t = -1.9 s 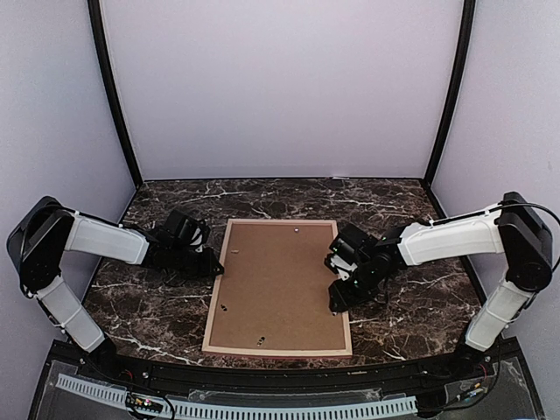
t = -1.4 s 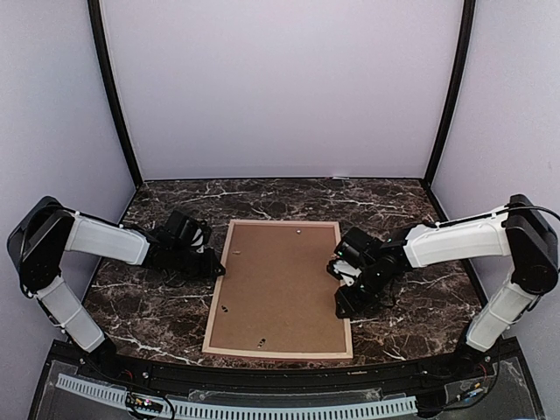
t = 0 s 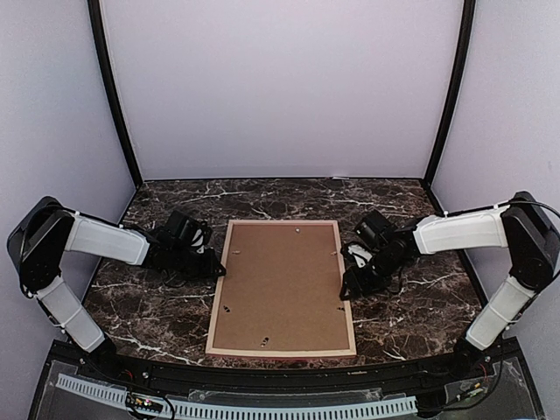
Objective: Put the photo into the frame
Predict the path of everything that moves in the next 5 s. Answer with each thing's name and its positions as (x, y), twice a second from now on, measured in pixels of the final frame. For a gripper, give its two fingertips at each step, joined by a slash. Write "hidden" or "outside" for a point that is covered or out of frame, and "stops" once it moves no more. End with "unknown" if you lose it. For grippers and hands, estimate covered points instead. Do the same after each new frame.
robot's left gripper: (220, 274)/(225, 273) (219, 274)/(225, 273) (215, 261)/(234, 259) (218, 255)/(238, 257) (219, 251)/(235, 253) (221, 250)/(230, 251) (222, 251)/(231, 251) (214, 252)/(233, 251) (211, 277)/(232, 275) (219, 289)/(240, 289) (205, 289)/(229, 290)
robot's right gripper: (342, 298)/(356, 295) (338, 288)/(348, 287) (342, 286)/(347, 286) (342, 285)/(347, 285) (341, 284)/(346, 284) (341, 284)/(346, 284) (341, 284)/(346, 284) (342, 283)/(346, 283) (339, 277)/(344, 277) stops

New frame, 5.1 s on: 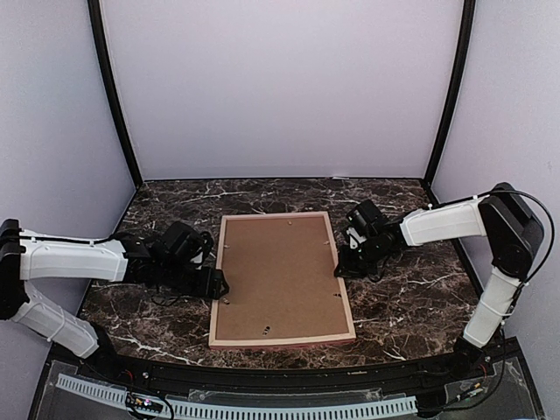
robot's left gripper: (204, 288)/(228, 290) (209, 297)/(233, 300) (213, 300)/(230, 301) (213, 300)/(225, 301) (212, 302)/(225, 303) (206, 302)/(224, 302) (205, 300)/(220, 300) (206, 302)/(220, 302) (208, 300)/(219, 300) (206, 294)/(220, 294) (209, 297)/(225, 300)

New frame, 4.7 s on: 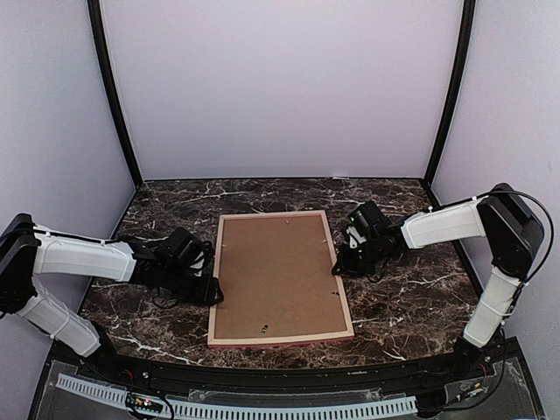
pink picture frame with photo: (276, 268) (276, 268) (275, 267) (275, 267) (281, 267) (280, 275) (279, 276) (279, 276) (282, 264) (290, 272) (295, 278)
robot's left gripper: (205, 297)/(223, 298) (211, 297)/(224, 300) (211, 296)/(221, 298) (205, 287)/(228, 291) (207, 252)/(234, 253) (220, 221)/(245, 226) (222, 228)/(241, 235) (229, 233)/(237, 235) (217, 240)/(222, 240) (208, 280)/(216, 279) (202, 277)/(224, 276)
robot's right gripper: (334, 272)/(339, 273) (334, 273)/(339, 273) (333, 272)/(338, 273) (334, 271)/(339, 272) (342, 265)/(346, 264) (333, 259)/(336, 258) (332, 250)/(343, 244) (338, 247)/(351, 244) (354, 251)/(373, 254) (362, 271)/(381, 275) (370, 271)/(377, 272)

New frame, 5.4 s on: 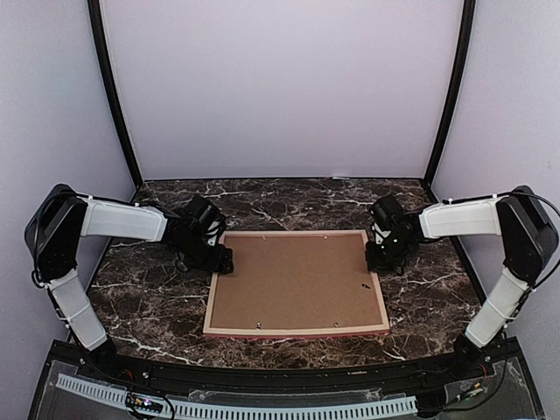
robot's left gripper: (208, 266)/(232, 269) (207, 259)/(230, 262) (211, 257)/(226, 258) (213, 263)/(222, 263) (209, 266)/(222, 266) (207, 261)/(225, 260) (213, 264)/(229, 264) (214, 264)/(224, 264) (214, 264)/(223, 264) (212, 265)/(228, 266) (206, 267)/(226, 267)

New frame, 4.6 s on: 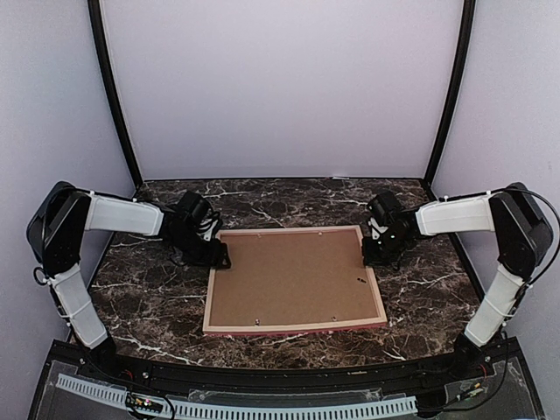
robot's left gripper: (211, 265)/(230, 266) (206, 270)/(223, 270) (209, 273)/(220, 273) (210, 273)/(217, 273) (210, 273)/(216, 273) (209, 272)/(214, 272) (209, 272)/(214, 272) (205, 273)/(221, 272) (203, 254)/(224, 252) (231, 255)/(254, 264) (288, 291)/(306, 321)
robot's right gripper: (365, 263)/(368, 263) (362, 262)/(370, 263) (360, 266)/(376, 268) (357, 275)/(376, 277) (357, 279)/(372, 279) (361, 276)/(369, 276) (360, 275)/(369, 276) (359, 279)/(375, 281) (364, 292)/(377, 294) (370, 291)/(374, 291) (367, 276)/(371, 276)

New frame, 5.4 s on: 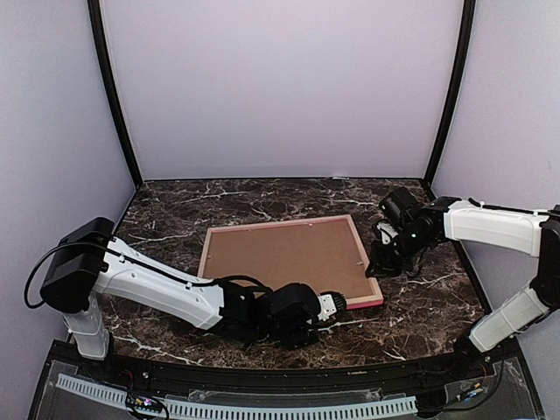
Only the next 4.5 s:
pink picture frame with photo: (284, 263) (283, 267) (278, 268) (270, 266) (249, 249) (238, 233) (245, 241) (250, 248) (251, 251) (254, 253)
robot's left gripper: (302, 295)/(315, 329) (290, 290)/(301, 318) (288, 293)/(293, 307) (280, 282)/(285, 296) (270, 238)/(275, 253) (229, 194)/(235, 203) (240, 199)/(244, 208) (252, 206)/(254, 215) (254, 206)/(256, 215) (263, 191)/(270, 213)
robot's right gripper: (367, 274)/(371, 275) (368, 278)/(372, 279) (365, 276)/(369, 277) (361, 237)/(374, 240) (374, 181)/(390, 185) (364, 172)/(378, 165) (345, 192)/(354, 166) (340, 192)/(345, 173) (343, 193)/(344, 183) (349, 204)/(351, 195)

